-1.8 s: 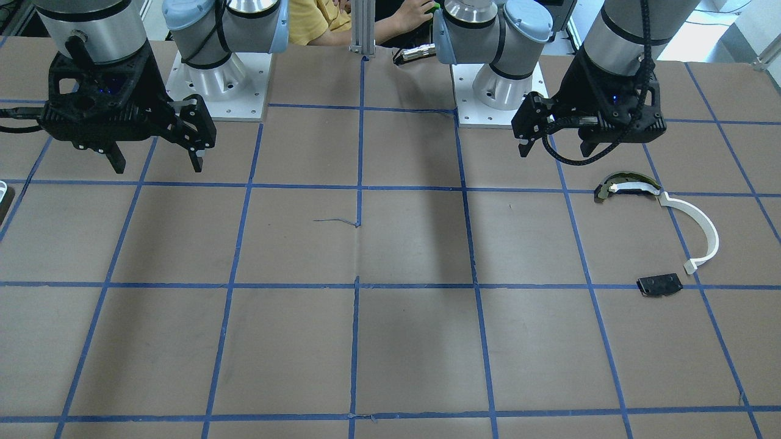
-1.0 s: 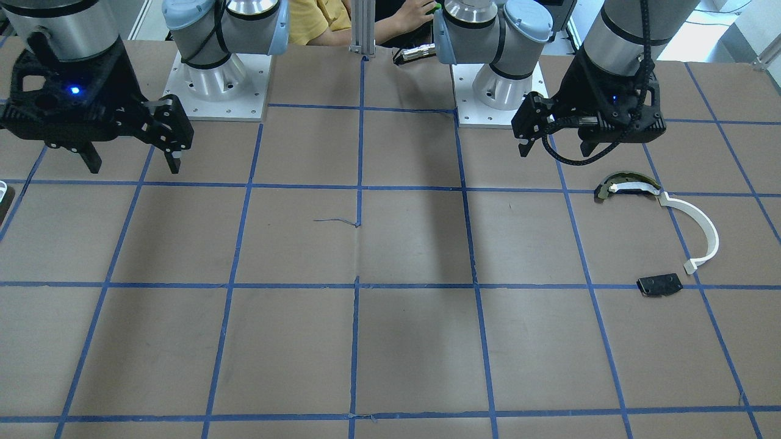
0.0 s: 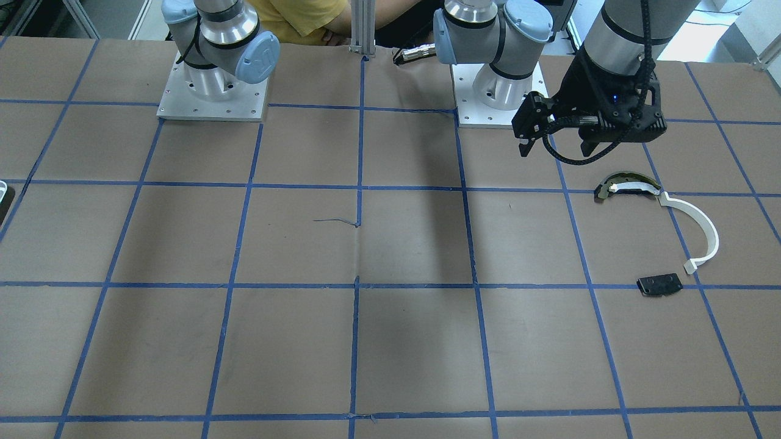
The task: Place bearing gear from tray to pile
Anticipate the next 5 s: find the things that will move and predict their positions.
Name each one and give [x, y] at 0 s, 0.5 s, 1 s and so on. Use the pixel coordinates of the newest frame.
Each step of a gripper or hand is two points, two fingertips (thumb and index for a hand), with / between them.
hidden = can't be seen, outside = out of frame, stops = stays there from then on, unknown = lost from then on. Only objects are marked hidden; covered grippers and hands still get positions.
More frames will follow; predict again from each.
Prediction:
robot's right gripper: outside outside outside outside outside outside outside outside outside [136, 297]/[122, 297] [338, 254]/[326, 253]

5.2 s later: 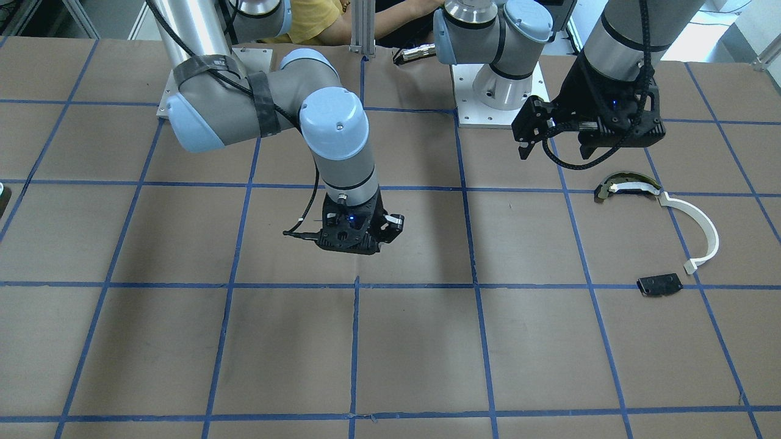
human hand: [434, 9]/[442, 1] [434, 12]/[442, 2] outside outside outside outside outside outside outside outside [410, 40]/[420, 41]
robot's left gripper: [579, 156]/[523, 156] [576, 159]/[521, 159] [580, 168]/[525, 167] [510, 227]/[457, 223] [421, 248]/[375, 238] [396, 258]/[355, 246] [389, 261]/[352, 249] [379, 261]/[360, 255] [375, 260]/[364, 257] [430, 274]/[418, 271] [593, 284]/[580, 282]
robot's right gripper: [376, 246]/[364, 245] [391, 244]/[369, 241] [326, 260]/[279, 256] [83, 251]/[29, 254] outside outside outside outside outside outside outside

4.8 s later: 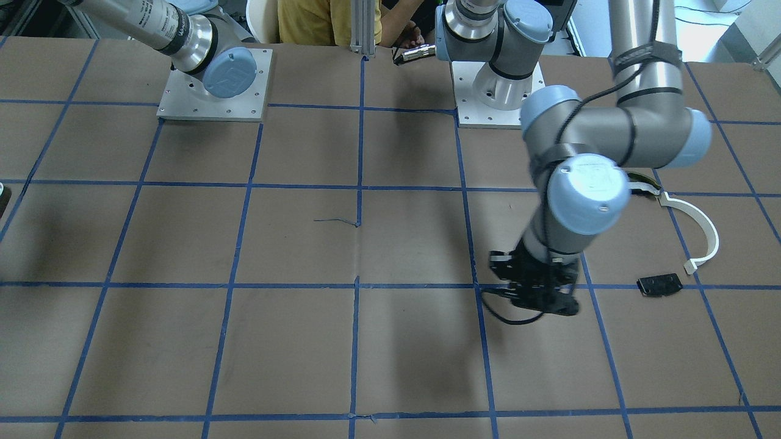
robot's left gripper: [516, 285]/[503, 283] [664, 263]/[651, 262] [684, 242]/[674, 241] [672, 243]/[663, 242] [666, 244]/[657, 243] [660, 242]/[650, 240] [675, 242]/[646, 239] [693, 265]/[650, 257] [637, 284]/[590, 274] [503, 282]/[456, 273] [416, 275]/[372, 264]
robot's right gripper: outside outside outside [16, 304]/[2, 303] [195, 308]/[181, 307] [345, 260]/[333, 258] [398, 257]/[388, 254] [398, 257]/[378, 251] [319, 273]/[270, 262] [181, 257]/[122, 251] [131, 190]/[65, 183]

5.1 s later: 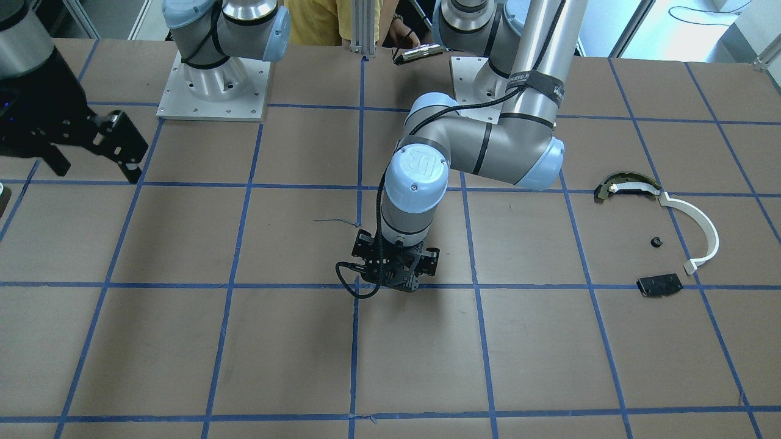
human hand: [406, 40]/[417, 43] [407, 40]/[418, 43] [407, 40]/[418, 43] [408, 40]/[419, 43] [415, 19]/[425, 16] [418, 10]/[428, 5] [419, 9]/[429, 5] [419, 11]/[429, 6] [420, 12]/[429, 7] [417, 17]/[428, 11] [416, 17]/[427, 11]
robot's left gripper: [414, 275]/[370, 264] [411, 272]/[371, 260] [416, 267]/[378, 256] [411, 267]/[385, 260] [403, 267]/[392, 263] [423, 274]/[412, 272] [554, 295]/[541, 294] [657, 278]/[646, 276] [660, 259]/[649, 258] [663, 247]/[654, 246] [661, 243]/[652, 242]
robot's right gripper: [136, 180]/[71, 174] [208, 143]/[143, 140] [175, 155]/[110, 149] [175, 154]/[110, 149] [176, 152]/[111, 147] [182, 168]/[115, 167] [186, 168]/[118, 168] [191, 162]/[124, 162] [198, 160]/[135, 161] stops

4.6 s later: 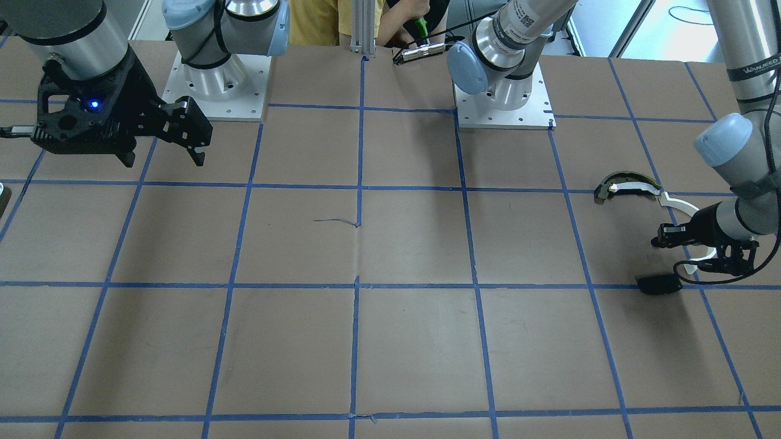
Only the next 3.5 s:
robot's left gripper: [664, 244]/[654, 244] [660, 243]/[650, 242] [658, 243]/[647, 242] [672, 240]/[637, 237] [692, 248]/[649, 244] [676, 241]/[622, 236] [620, 186]/[562, 182] [571, 166]/[515, 164]

